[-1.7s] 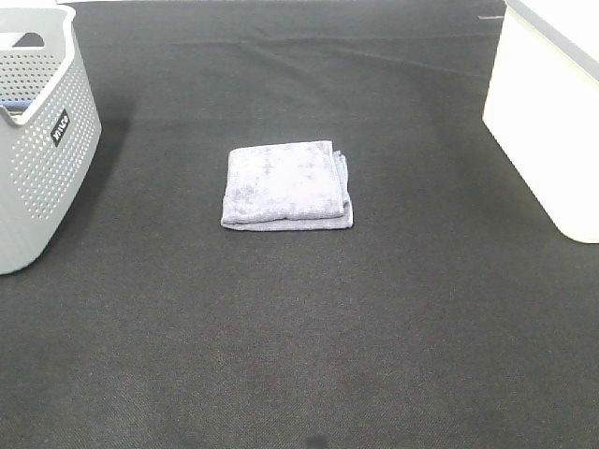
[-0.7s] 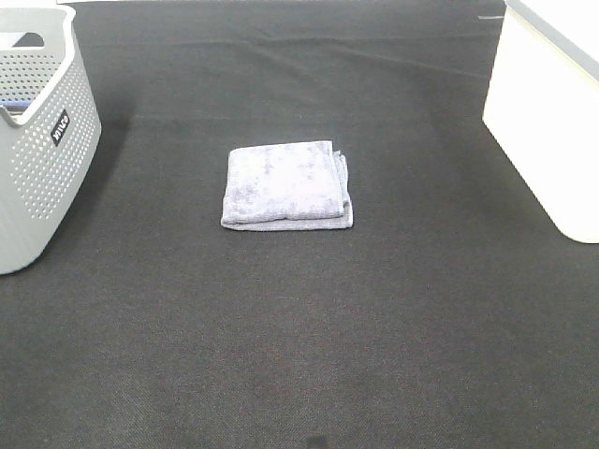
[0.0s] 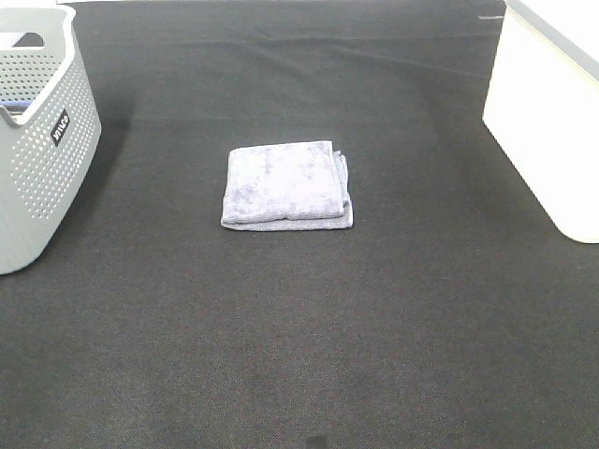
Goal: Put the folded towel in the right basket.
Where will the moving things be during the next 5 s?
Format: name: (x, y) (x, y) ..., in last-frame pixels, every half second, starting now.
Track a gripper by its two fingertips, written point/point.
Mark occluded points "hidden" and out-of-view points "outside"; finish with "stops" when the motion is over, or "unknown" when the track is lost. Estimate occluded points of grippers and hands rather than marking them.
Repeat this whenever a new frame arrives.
black robot gripper: outside outside outside outside outside outside outside outside outside (380, 86)/(433, 92) (345, 140)/(391, 153)

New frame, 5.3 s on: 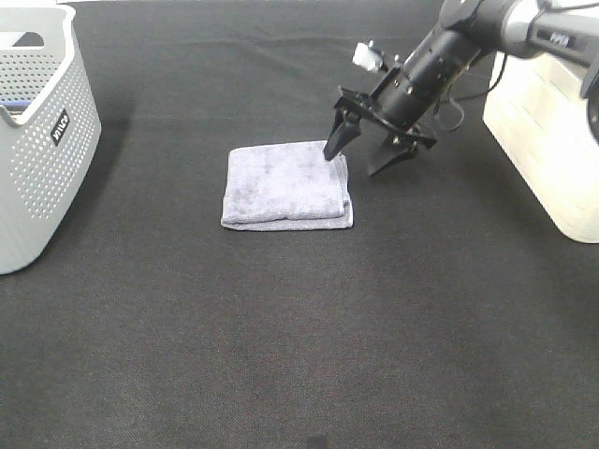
folded lavender towel: (286, 186) (286, 186) (292, 173) (302, 154) (361, 71) (408, 4) hidden hidden hidden hidden hidden
black robot gripper: (328, 159)/(370, 174) (316, 175)/(355, 193) (317, 158)/(343, 166) (320, 140)/(331, 138) outside outside outside outside outside outside outside

